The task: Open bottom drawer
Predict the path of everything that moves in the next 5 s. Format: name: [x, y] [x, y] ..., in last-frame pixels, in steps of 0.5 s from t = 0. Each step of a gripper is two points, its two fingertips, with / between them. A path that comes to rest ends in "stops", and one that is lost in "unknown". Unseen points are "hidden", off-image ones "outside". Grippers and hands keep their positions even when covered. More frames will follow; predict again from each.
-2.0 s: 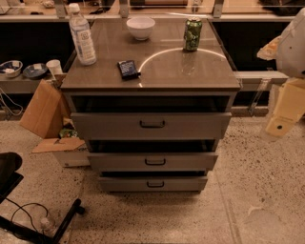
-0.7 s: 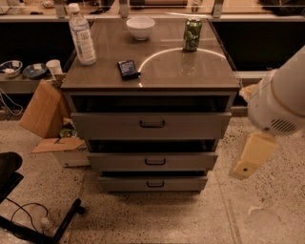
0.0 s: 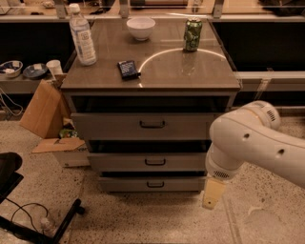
robot gripper with yellow fingers: [208, 208]/[210, 161] [204, 213]/[206, 168] [201, 216]/[203, 172] [198, 216]/[199, 173] [195, 213]/[196, 173] [194, 212]/[195, 175] [193, 213]/[193, 175] [189, 219]/[191, 183] [187, 222]/[189, 186] [186, 217]/[187, 183] [184, 213]/[185, 181]

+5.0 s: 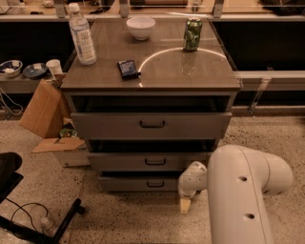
grey drawer with black handle: [153, 182] [153, 182] [153, 182] [153, 185] [153, 191] [153, 191] [153, 193] [153, 195] [152, 197] [153, 199] [153, 201]
robot gripper with yellow fingers: [184, 213]/[185, 181] [182, 210]/[184, 179] [180, 206]/[183, 178] [181, 202]/[182, 187] [185, 203]/[185, 196] [187, 205]/[186, 199] [187, 206]/[187, 201] [189, 212]/[188, 206] [189, 217]/[189, 212] [190, 221]/[190, 215] [192, 226]/[191, 220]

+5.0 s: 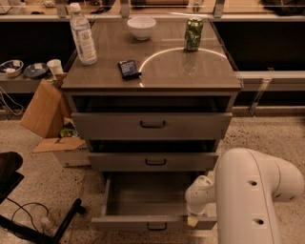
grey drawer with black handle: [153, 201] [153, 202] [153, 204] [153, 205] [153, 206] [154, 207] [154, 208] stops
robot gripper with yellow fingers: [192, 226]/[191, 220] [192, 227]/[191, 221] [193, 232]/[193, 226] [193, 232]/[193, 227] [193, 234]/[193, 229] [195, 237]/[194, 231] [195, 238]/[195, 233] [195, 239]/[195, 233] [195, 239]/[195, 234] [196, 242]/[196, 236] [197, 242]/[196, 237]

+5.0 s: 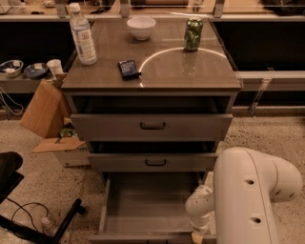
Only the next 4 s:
robot gripper with yellow fingers: [197, 242]/[196, 237] [198, 242]/[197, 240] [198, 242]/[197, 242] [199, 242]/[198, 242] [199, 242]/[198, 242] [198, 242]/[197, 236] [197, 242]/[197, 229] [198, 242]/[198, 220] [203, 242]/[203, 219]

